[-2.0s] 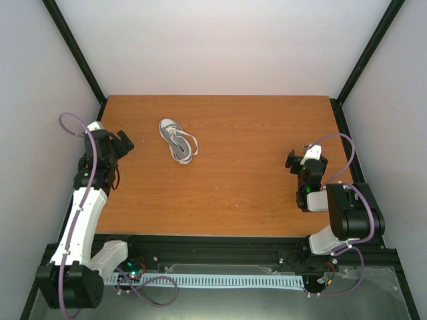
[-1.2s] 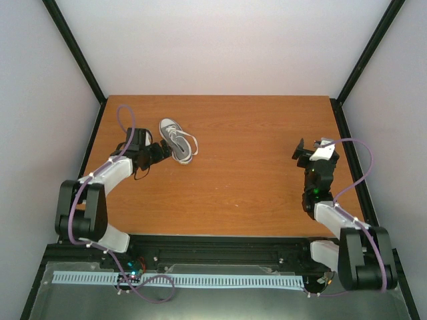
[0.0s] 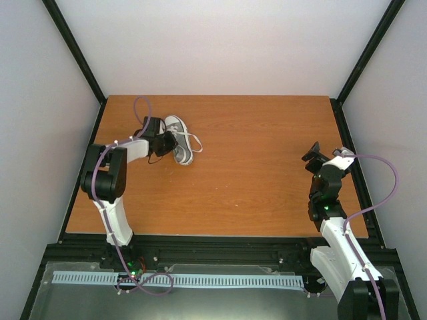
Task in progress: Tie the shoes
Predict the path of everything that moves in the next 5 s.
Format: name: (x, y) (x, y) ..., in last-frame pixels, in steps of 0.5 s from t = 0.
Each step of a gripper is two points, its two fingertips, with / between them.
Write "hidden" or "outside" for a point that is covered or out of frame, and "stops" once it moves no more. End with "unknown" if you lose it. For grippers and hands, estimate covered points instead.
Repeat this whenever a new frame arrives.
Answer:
gray sneaker with white laces: (179, 139) (169, 125) (185, 154) (192, 164) (187, 180) stops
robot's left gripper: (175, 144)/(177, 143) (138, 114)/(140, 113) (180, 158)/(181, 157) (184, 171)/(186, 171) (168, 174)/(189, 169) (166, 178)/(186, 175) (158, 178)/(180, 175) (167, 190)/(187, 187) (178, 196)/(190, 194) (179, 197)/(190, 196) (175, 199)/(190, 198)
robot's right gripper: (317, 143)/(340, 157) (315, 142)/(338, 156) (283, 139)/(305, 142) (253, 146)/(272, 141) (222, 168)/(237, 161) (228, 181)/(242, 179) (219, 181)/(229, 177) (225, 179)/(225, 179) (238, 161)/(238, 161) (245, 159)/(245, 159) (246, 160)/(247, 160)

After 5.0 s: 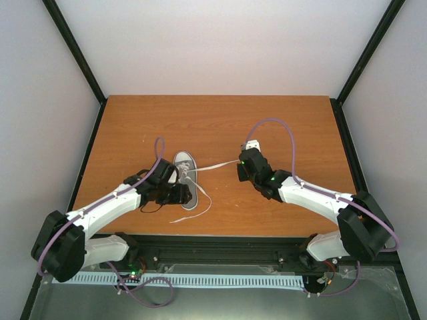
gray sneaker with white laces: (187, 180) (187, 180) (190, 179) (208, 181) (216, 185) stops
robot's left gripper: (176, 198)/(191, 197) (179, 200)/(196, 199) (186, 200)/(192, 200) (201, 201)/(206, 203) (195, 180)/(214, 184) (179, 154)/(201, 159) (189, 158)/(207, 165) (198, 158)/(210, 163) (211, 160)/(214, 162) (213, 165)/(213, 165) (210, 168)/(210, 168)
robot's right gripper: (246, 161)/(246, 160) (247, 160)/(247, 160) (260, 152)/(260, 152) (266, 150)/(266, 150) (252, 131)/(252, 131) (212, 136)/(212, 136) (205, 137)/(205, 137) (213, 134)/(213, 134) (219, 138)/(219, 138) (218, 133)/(218, 133) (215, 144)/(233, 144)

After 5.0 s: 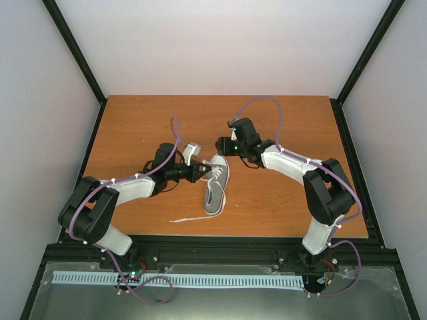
robot's left gripper: (210, 168)/(210, 168) (210, 170)/(210, 170) (210, 171)/(210, 171) (210, 170)/(210, 171) (210, 170)/(210, 170) (210, 169)/(210, 169) (210, 169)/(210, 169) (215, 169)/(217, 170) (221, 170)/(226, 174) (224, 166)/(231, 174) (228, 167)/(235, 174)
robot's right gripper: (216, 145)/(230, 144) (204, 180)/(217, 169) (182, 218)/(188, 207) (183, 223)/(188, 212) (184, 221)/(184, 220) (184, 220)/(184, 220) (228, 186)/(228, 186) (231, 133)/(231, 132) (224, 128)/(224, 128) (223, 123)/(223, 123) (224, 119)/(224, 119)

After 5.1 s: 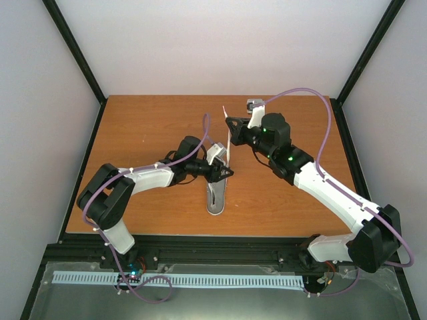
robot's left gripper: (229, 169)/(233, 173) (228, 171)/(232, 176) (229, 172)/(232, 175) (229, 174)/(229, 174) (220, 182)/(220, 182) (217, 179)/(217, 179) (213, 182)/(213, 182) (214, 185)/(215, 185) (214, 182)/(214, 182) stops
robot's right gripper: (227, 119)/(227, 119) (224, 117)/(224, 117) (218, 115)/(218, 115) (207, 116)/(207, 116) (192, 132)/(193, 132) (208, 133)/(221, 130) (227, 166)/(235, 160) (217, 177)/(223, 172) (211, 183)/(215, 178) (208, 182)/(212, 178) (205, 183)/(209, 177)

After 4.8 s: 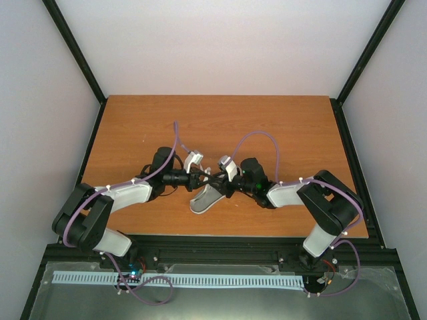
robot's right gripper: (208, 183)/(212, 177) (205, 183)/(209, 178) (204, 181)/(207, 177) (204, 178)/(206, 176) (208, 170)/(208, 170) (220, 173)/(221, 173) (226, 178)/(226, 178) (235, 184)/(235, 184) (232, 189)/(248, 180) (224, 196)/(232, 190) (215, 196)/(227, 185)

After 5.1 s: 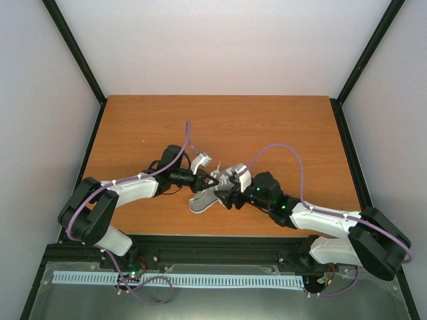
gray sneaker with white laces: (215, 189) (215, 189) (215, 189) (215, 189) (215, 189) (215, 189) (215, 189) (216, 193) (217, 199) stops
robot's left gripper: (218, 183)/(219, 183) (219, 183)/(219, 184) (218, 184)/(218, 184) (218, 182)/(218, 183) (218, 181)/(218, 181) (217, 179)/(217, 180) (213, 176)/(217, 179) (192, 176)/(205, 182) (191, 183)/(200, 189) (199, 193)/(205, 197) (201, 191)/(206, 194)
robot's right gripper: (215, 192)/(229, 179) (207, 177)/(218, 163) (203, 182)/(210, 169) (203, 187)/(209, 175) (202, 191)/(208, 181) (208, 186)/(211, 182) (212, 183)/(213, 183) (214, 186)/(214, 185) (215, 192)/(215, 192) stops

